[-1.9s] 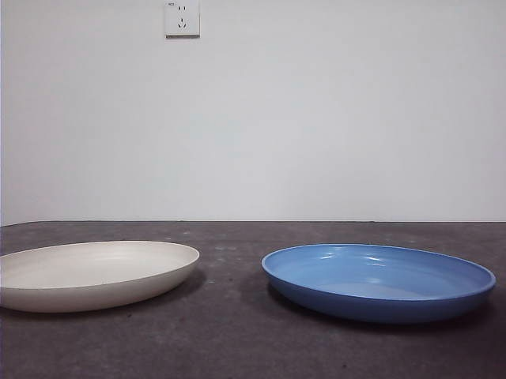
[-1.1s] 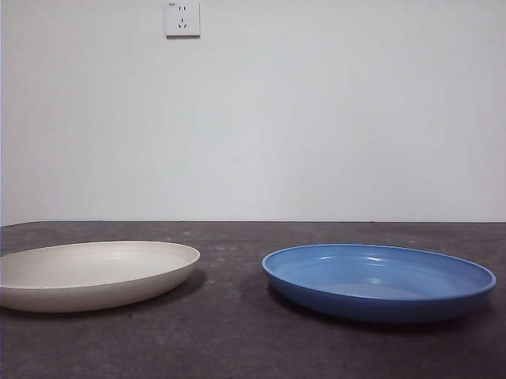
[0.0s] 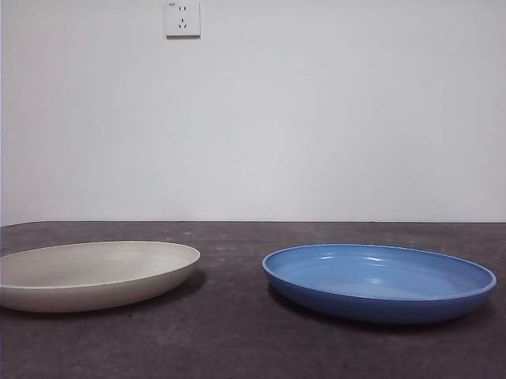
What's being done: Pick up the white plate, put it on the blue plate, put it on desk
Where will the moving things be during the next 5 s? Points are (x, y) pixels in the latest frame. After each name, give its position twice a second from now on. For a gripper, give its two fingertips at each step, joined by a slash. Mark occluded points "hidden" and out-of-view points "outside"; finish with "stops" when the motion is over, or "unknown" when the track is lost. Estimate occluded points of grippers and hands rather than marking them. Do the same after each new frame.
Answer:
white plate: (87, 276) (87, 276) (87, 276) (87, 276) (87, 276) (87, 276) (87, 276) (87, 276) (87, 276) (93, 268) (125, 236)
left gripper: outside outside outside (62, 7)/(0, 39) (56, 122)/(0, 158) (65, 195)/(0, 233) (68, 221)/(0, 260) (61, 238)/(0, 273) (43, 256)/(0, 279) (23, 259)/(3, 269) (44, 227)/(28, 232)

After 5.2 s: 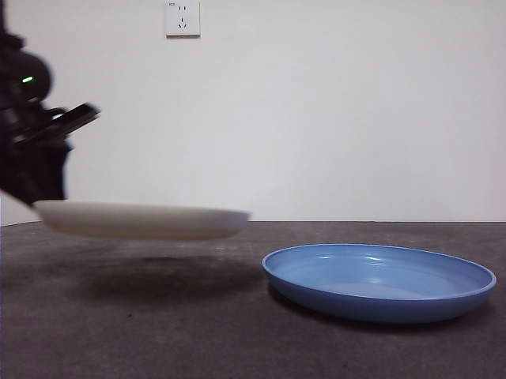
white plate: (142, 220) (264, 175) (349, 196) (374, 242) (381, 259) (363, 263) (365, 269) stops
blue plate: (379, 283) (379, 283) (379, 283) (379, 283) (379, 283) (369, 282) (370, 288) stops
left gripper: (60, 210)/(43, 214) (175, 165)/(159, 170) (254, 183)/(241, 191) (276, 224)/(263, 231) (283, 240)/(269, 244) (314, 229)/(260, 249) (330, 182)/(262, 219) (319, 119)/(248, 165) (289, 25)/(220, 36) outside outside

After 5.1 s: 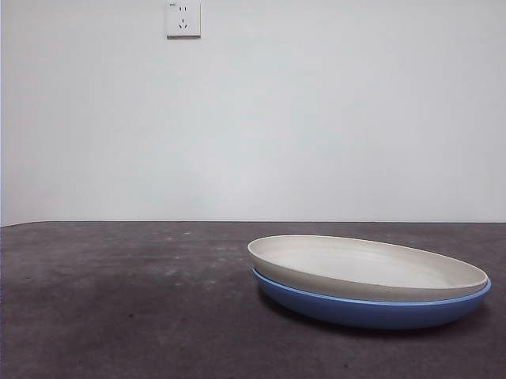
white plate: (367, 271) (367, 271) (367, 271) (367, 271) (367, 271) (367, 271) (366, 271) (365, 271) (362, 250) (303, 225) (252, 240)
blue plate: (371, 290) (371, 290) (371, 290) (371, 290) (371, 290) (371, 290) (370, 290) (369, 290) (366, 267) (306, 241) (256, 258)
right gripper: outside outside outside (407, 179)/(487, 218) (397, 229)/(474, 262) (392, 242)/(464, 275) (402, 252)/(450, 272) (436, 273)/(451, 274) (437, 248)/(449, 246) (383, 221)/(395, 219) (339, 236)/(351, 234)

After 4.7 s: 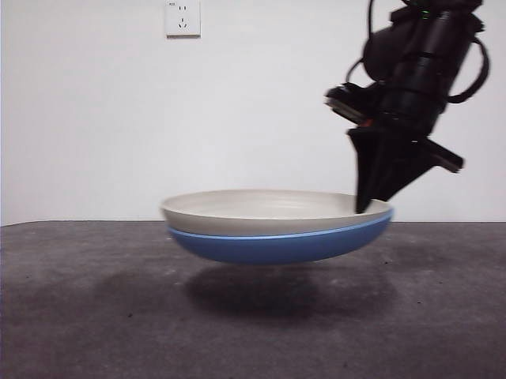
white plate: (277, 217) (242, 250) (234, 267) stops
blue plate: (280, 233) (246, 268) (239, 285) stops
right gripper: (359, 212)/(372, 211) (331, 246)/(343, 244) (324, 263)/(341, 263) (316, 258)/(357, 272) (343, 136)/(420, 159) outside outside outside outside outside outside

